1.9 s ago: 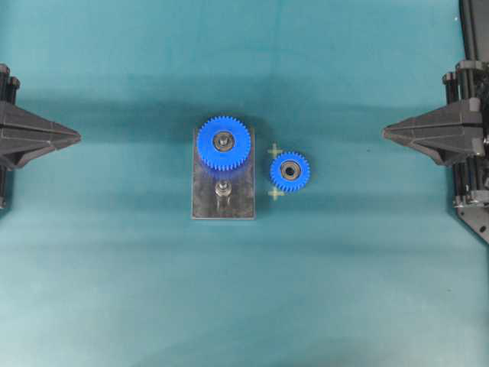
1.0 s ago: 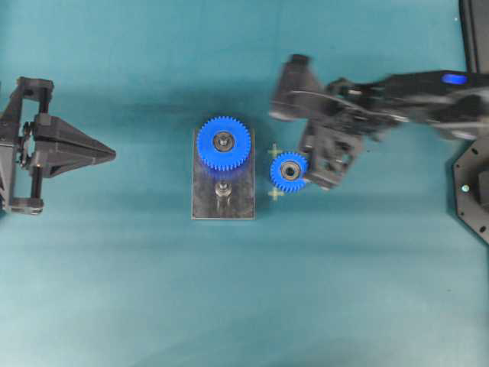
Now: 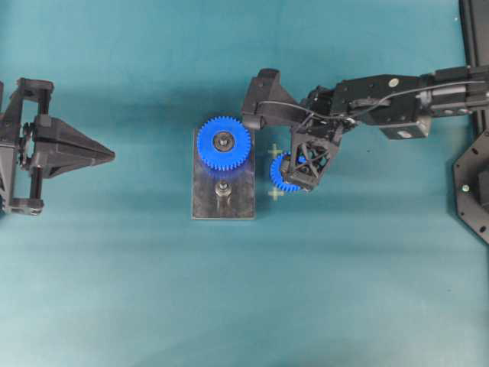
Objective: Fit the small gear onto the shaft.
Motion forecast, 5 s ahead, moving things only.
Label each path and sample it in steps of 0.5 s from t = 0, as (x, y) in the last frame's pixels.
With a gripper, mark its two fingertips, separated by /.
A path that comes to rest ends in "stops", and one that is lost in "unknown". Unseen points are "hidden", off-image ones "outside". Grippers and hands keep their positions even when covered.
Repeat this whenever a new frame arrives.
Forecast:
small blue gear: (290, 171) (289, 170) (277, 169) (233, 178) (223, 184) stops
robot's right gripper: (292, 177)/(304, 139) (298, 171)/(305, 150) (286, 167)/(292, 150) (235, 176)/(240, 158) (226, 181)/(231, 163) (223, 180)/(228, 163) (225, 182)/(232, 158) (224, 180)/(234, 149) (227, 170)/(231, 158) stops

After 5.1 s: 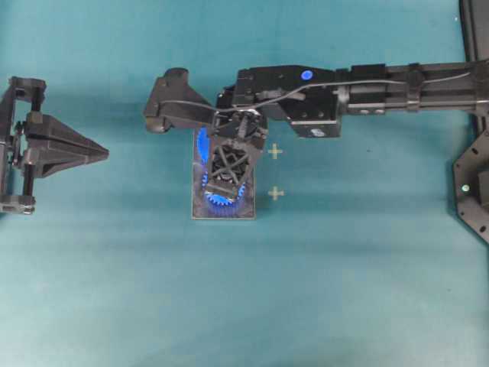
robot's right gripper: (231, 172)/(235, 160) (240, 183)/(245, 172) (237, 196)/(250, 168) (246, 191)/(257, 168) (230, 161)/(230, 161) (250, 204)/(250, 204) (241, 165)/(241, 165) (228, 159)/(228, 159) (231, 169)/(231, 169) (241, 176)/(241, 176) (242, 181)/(242, 181)

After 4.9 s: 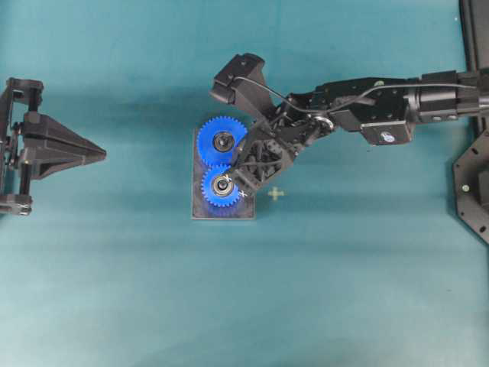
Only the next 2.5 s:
robot's right gripper: (241, 180)/(241, 180) (264, 231)/(264, 231) (253, 197)/(253, 197) (237, 209)/(237, 209) (247, 199)/(247, 199) (246, 186)/(246, 186)

